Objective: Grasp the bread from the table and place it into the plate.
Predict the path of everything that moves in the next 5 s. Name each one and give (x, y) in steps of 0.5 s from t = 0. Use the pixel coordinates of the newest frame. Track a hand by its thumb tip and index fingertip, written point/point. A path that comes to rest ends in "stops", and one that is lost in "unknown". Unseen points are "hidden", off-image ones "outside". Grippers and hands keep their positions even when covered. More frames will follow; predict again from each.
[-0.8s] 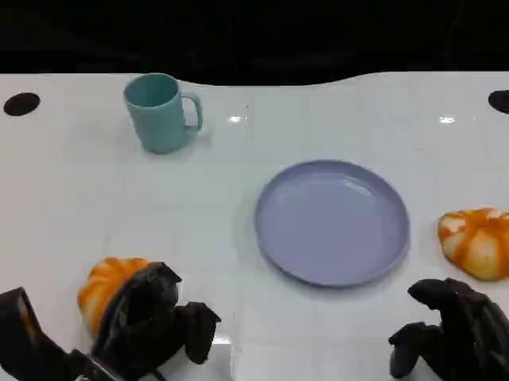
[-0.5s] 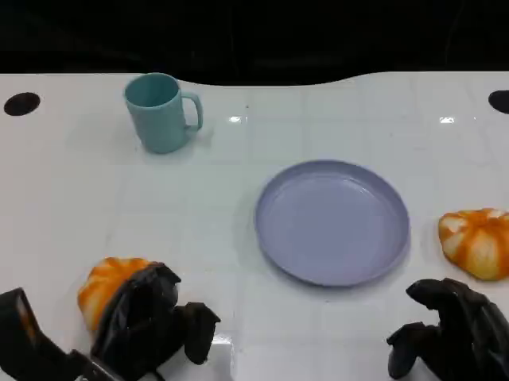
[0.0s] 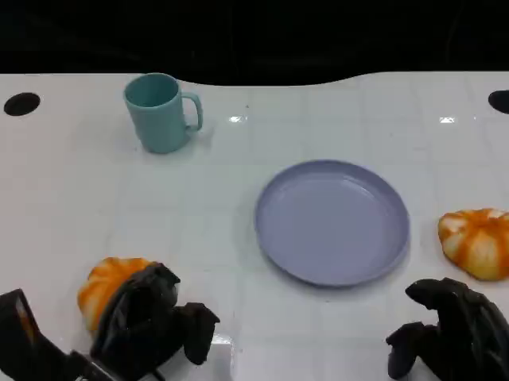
round orange-striped bread: (126, 295) (126, 295) (126, 295) (126, 295) (126, 295) (126, 293) (122, 281) (120, 280) (129, 261) (164, 232) (211, 206)
left robot hand: (196, 360)/(174, 298) (191, 346)/(186, 261) (186, 331)/(197, 224) (168, 335)/(192, 211) (152, 339)/(179, 228) (141, 330)/(167, 250) (137, 307)/(152, 255) (146, 286)/(146, 262) (146, 263)/(150, 251) (173, 235)/(180, 228) (217, 207)/(225, 202)

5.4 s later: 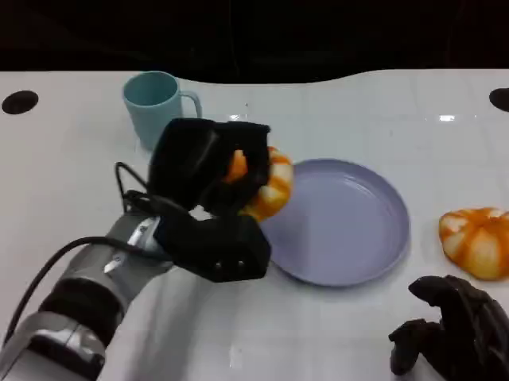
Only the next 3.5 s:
round orange-striped bread: (249, 184) (282, 210) (315, 236) (323, 242) stops
left robot hand: (253, 186)/(260, 181) (284, 199)/(306, 180) (316, 213)/(352, 179) (304, 230)/(334, 191) (282, 248)/(299, 206) (259, 266)/(265, 221) (234, 303)/(229, 251) (209, 341)/(193, 282)

